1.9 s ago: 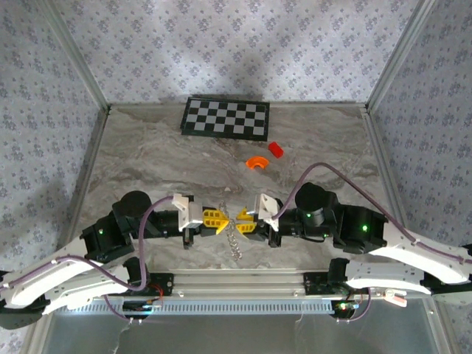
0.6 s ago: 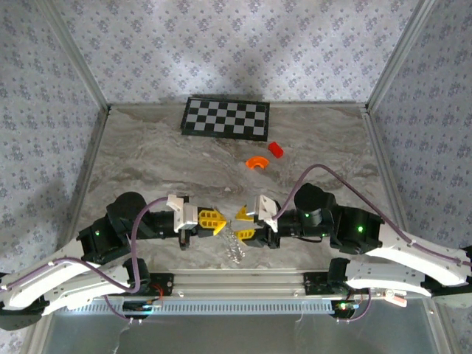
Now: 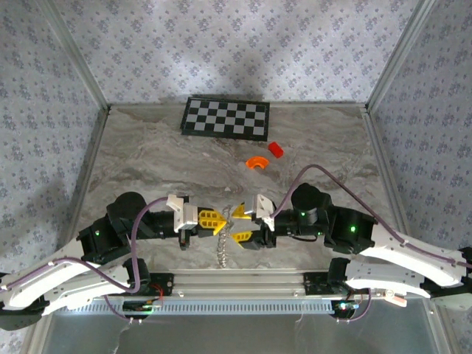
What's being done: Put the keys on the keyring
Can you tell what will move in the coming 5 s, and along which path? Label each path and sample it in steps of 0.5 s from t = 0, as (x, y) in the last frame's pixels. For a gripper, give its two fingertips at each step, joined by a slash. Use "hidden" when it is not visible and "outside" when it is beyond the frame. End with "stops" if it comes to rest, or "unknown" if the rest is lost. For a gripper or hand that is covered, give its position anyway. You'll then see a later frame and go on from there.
robot's right gripper: (231, 235)/(233, 217) (229, 232)/(230, 217) (227, 233)/(228, 219) (228, 239)/(228, 221) (228, 240)/(227, 224) (227, 239)/(227, 229) (227, 244)/(225, 231) (225, 241)/(224, 233) (229, 240)/(228, 237) (231, 234)/(231, 234) (233, 232)/(233, 232)

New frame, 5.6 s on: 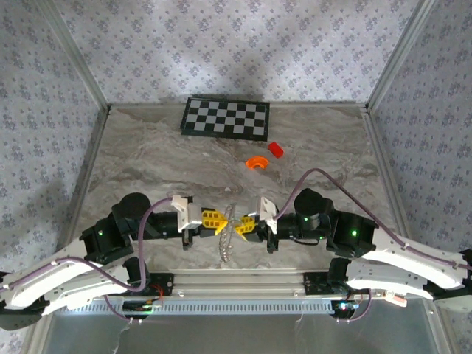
large metal keyring disc: (228, 233) (231, 232) (234, 231) (235, 230) (237, 228) (248, 218) (244, 207) (243, 197) (239, 189) (233, 184) (226, 180)
key with pale green tag: (237, 225) (241, 223) (245, 222) (249, 220) (250, 220) hidden hidden hidden hidden hidden hidden
robot's left gripper: (226, 220)/(226, 220) (230, 219)/(230, 219) (230, 216)/(230, 216) (233, 216)/(233, 216) (232, 214)/(232, 214) (227, 208)/(230, 213) (220, 201)/(228, 214) (212, 195)/(226, 214) (205, 190)/(225, 212) (202, 191)/(223, 212) (197, 190)/(218, 211)
robot's right gripper: (235, 229)/(235, 228) (242, 225)/(243, 225) (245, 223)/(245, 223) (250, 224)/(250, 223) (251, 222)/(251, 222) (256, 210)/(256, 210) (257, 205)/(257, 205) (258, 196)/(258, 196) (250, 187)/(251, 187) (243, 181)/(243, 180) (234, 175)/(235, 175)

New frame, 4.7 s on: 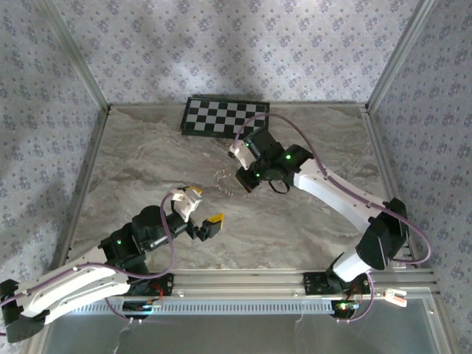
large metal keyring disc: (231, 183) (223, 178) (217, 178) (211, 178) (213, 181) (221, 184) (218, 188) (222, 195) (227, 200) stops
robot's left gripper: (201, 192)/(222, 213) (194, 190)/(215, 210) (191, 189)/(213, 209) stops
robot's right gripper: (240, 178)/(240, 178) (231, 173)/(231, 173) (222, 172)/(222, 172) (219, 172)/(219, 172) (220, 175)/(221, 174) (226, 184)/(226, 184) (234, 198)/(234, 198) (243, 211)/(243, 211) (248, 218)/(248, 218) (252, 225)/(252, 225) (254, 231)/(254, 231)

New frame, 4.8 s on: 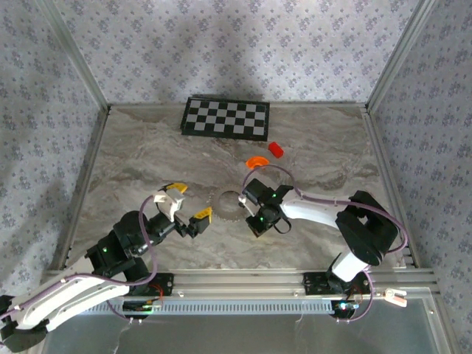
robot's left gripper: (187, 187)/(210, 207) (187, 187)/(210, 207) (186, 187)/(209, 206) (186, 187)/(209, 206) (176, 187)/(202, 201) (150, 185)/(180, 187) (138, 183)/(168, 180) (121, 192)/(151, 186) (114, 201)/(142, 193) (114, 200)/(142, 192) (114, 195)/(141, 187)
robot's right gripper: (254, 229)/(255, 229) (255, 234)/(255, 233) (255, 234)/(256, 234) (255, 235)/(258, 233) (260, 233)/(272, 225) (271, 212)/(295, 201) (297, 192)/(326, 189) (319, 188)/(349, 191) (332, 193)/(361, 201) (327, 193)/(356, 199) (323, 188)/(350, 193)

